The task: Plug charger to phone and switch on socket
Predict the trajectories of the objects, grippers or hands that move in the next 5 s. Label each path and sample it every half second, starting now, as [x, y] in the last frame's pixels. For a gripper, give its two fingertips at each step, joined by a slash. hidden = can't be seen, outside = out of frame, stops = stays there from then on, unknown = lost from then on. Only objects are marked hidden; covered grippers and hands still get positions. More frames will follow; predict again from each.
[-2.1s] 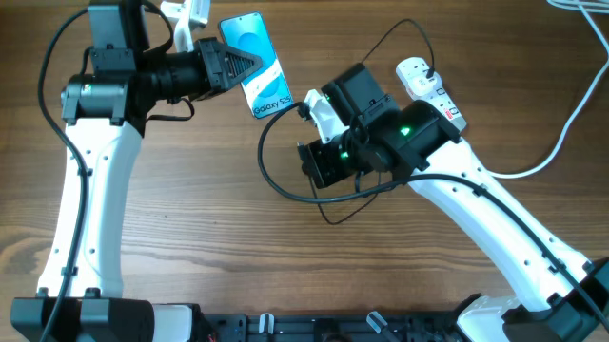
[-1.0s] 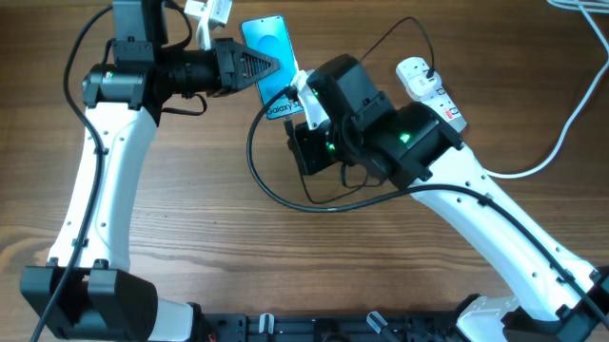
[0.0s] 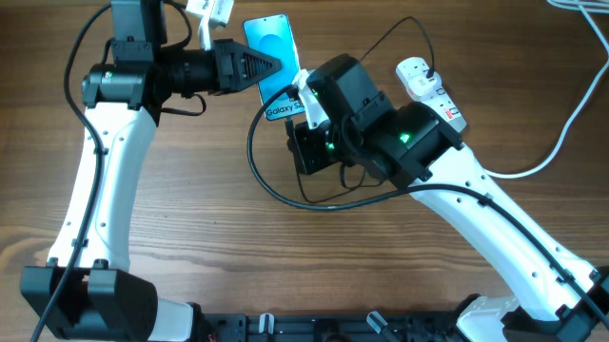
blue Galaxy smartphone: [274, 66] [270, 66] [263, 74] [256, 101] [294, 137] [314, 146] stops
black charger cable: [357, 117] [356, 118] [353, 121] [349, 129] [363, 138] [370, 140] stops
robot's left gripper: [278, 66]/[278, 65] [274, 66]/[275, 66] [270, 74]/[270, 74] [257, 96]/[258, 96] [300, 141]/[301, 140] [318, 144]/[320, 144] [294, 146]/[312, 144] [237, 91]/[284, 81] [232, 87]/[280, 77] stops
robot's right gripper: [291, 143]/[292, 143] [287, 139]/[288, 139] [278, 132]/[284, 130] [278, 136]/[326, 119] [335, 121]/[391, 121] [343, 117]/[399, 120] [341, 120]/[396, 124] [443, 50]/[492, 71] [451, 90]/[491, 108] [453, 86]/[493, 101] [444, 92]/[482, 108]

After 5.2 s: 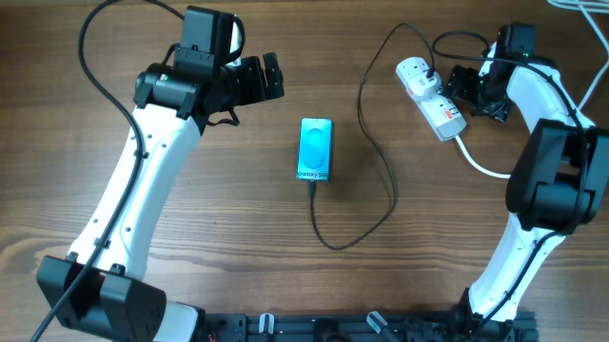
robot's left gripper: [232, 87]/[280, 77] [232, 87]/[279, 77] [232, 87]/[279, 77] [232, 87]/[279, 77] [232, 88]/[279, 77] [232, 88]/[279, 77] [232, 87]/[279, 77] [232, 88]/[279, 77] [232, 88]/[279, 77] [232, 88]/[279, 77] [214, 125]/[263, 115]
robot's right gripper: [444, 92]/[481, 108] [443, 90]/[479, 108] [440, 91]/[474, 110] [477, 75]/[519, 98] [457, 164]/[503, 189] [447, 156]/[493, 179] [418, 180]/[469, 162] [427, 177]/[481, 166] [437, 176]/[491, 171] stops

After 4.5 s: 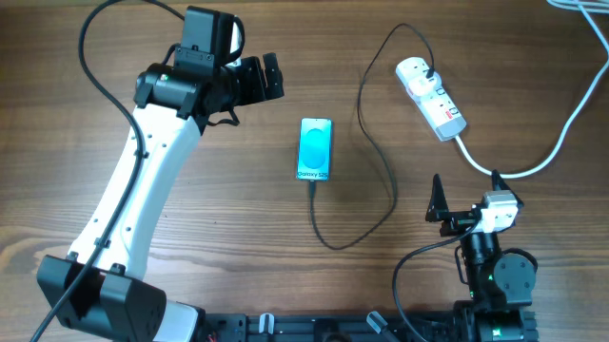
robot's left gripper: [232, 88]/[279, 77] [214, 125]/[263, 115] [182, 190]/[230, 186] [166, 181]/[215, 179] [160, 181]/[212, 182] stops

